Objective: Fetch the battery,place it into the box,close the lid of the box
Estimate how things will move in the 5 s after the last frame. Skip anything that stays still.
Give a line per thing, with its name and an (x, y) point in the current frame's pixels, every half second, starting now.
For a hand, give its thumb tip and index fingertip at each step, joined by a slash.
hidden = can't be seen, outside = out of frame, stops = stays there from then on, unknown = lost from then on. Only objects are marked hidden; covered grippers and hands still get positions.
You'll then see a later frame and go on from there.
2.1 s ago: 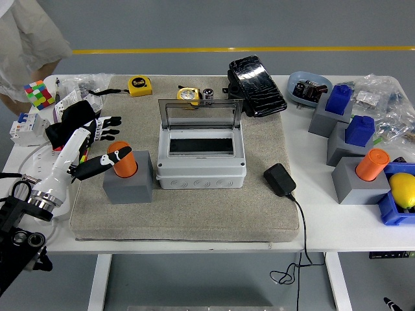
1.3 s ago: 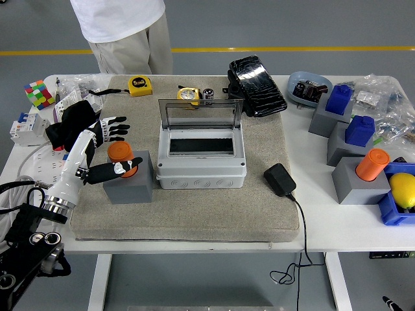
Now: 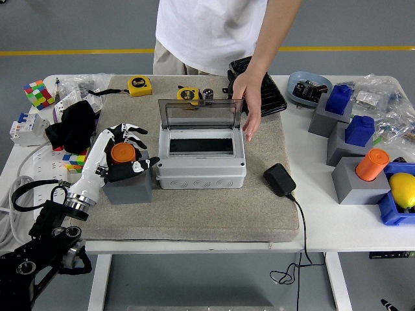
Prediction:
orange cylindrical battery: (126, 161) (127, 159) (142, 150) (181, 143) (193, 137) (200, 137) (206, 140) (201, 144) (194, 146) stops
left robot hand: (159, 159)/(147, 133) (160, 153)/(141, 149) (177, 146)/(160, 141) (216, 160)/(202, 139) (225, 155)/(216, 131) (237, 153)/(224, 131) (246, 157)/(232, 133) (244, 156)/(232, 130) (243, 148)/(231, 123) (211, 137)/(202, 115) (180, 144)/(177, 123)
human hand: (231, 110)/(247, 138) (229, 121)/(244, 150) (228, 121)/(244, 150) stops

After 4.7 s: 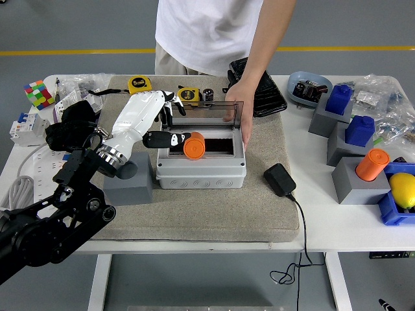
orange cylindrical battery: (194, 146) (194, 146) (194, 146) (194, 146) (194, 146) (195, 146) (195, 146) (199, 146) (200, 146) stops
left robot hand: (191, 135)/(184, 114) (172, 149)/(172, 130) (181, 148)/(180, 126) (189, 145)/(186, 122) (193, 137)/(186, 119) (195, 134)/(185, 117) (196, 140)/(184, 123) (201, 136)/(189, 121) (204, 126)/(191, 111) (205, 133)/(192, 118) (207, 142)/(195, 126)

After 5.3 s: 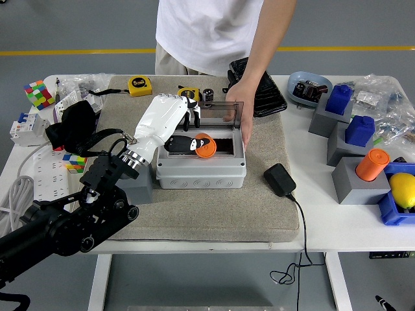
orange cylindrical battery: (205, 146) (209, 141) (197, 151) (197, 151) (197, 151) (197, 154) (196, 156) stops
transparent box lid: (201, 115) (201, 115) (201, 117) (201, 117) (201, 117) (201, 130) (199, 145) stops
left robot hand: (209, 141)/(197, 126) (213, 130)/(201, 119) (214, 122)/(201, 109) (219, 98)/(204, 73) (216, 112)/(208, 93) (214, 133)/(203, 116) (210, 144)/(200, 131) (194, 113)/(187, 100) (144, 60)/(142, 51) (99, 36)/(100, 30) (81, 31)/(82, 26)
human hand: (226, 120)/(244, 149) (226, 120)/(244, 149) (226, 120)/(244, 149) (226, 120)/(244, 149) (226, 120)/(244, 149) (225, 121)/(244, 148) (224, 123)/(243, 147) (226, 119)/(245, 138) outside outside outside

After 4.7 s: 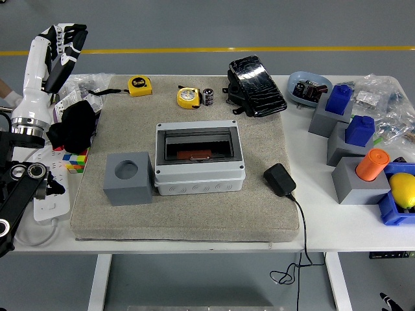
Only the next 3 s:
left robot hand: (86, 31)/(86, 27) (78, 31)/(79, 26) (81, 38)/(80, 33) (82, 47)/(78, 38) (83, 43)/(80, 35) (88, 44)/(84, 34) (91, 47)/(87, 37)

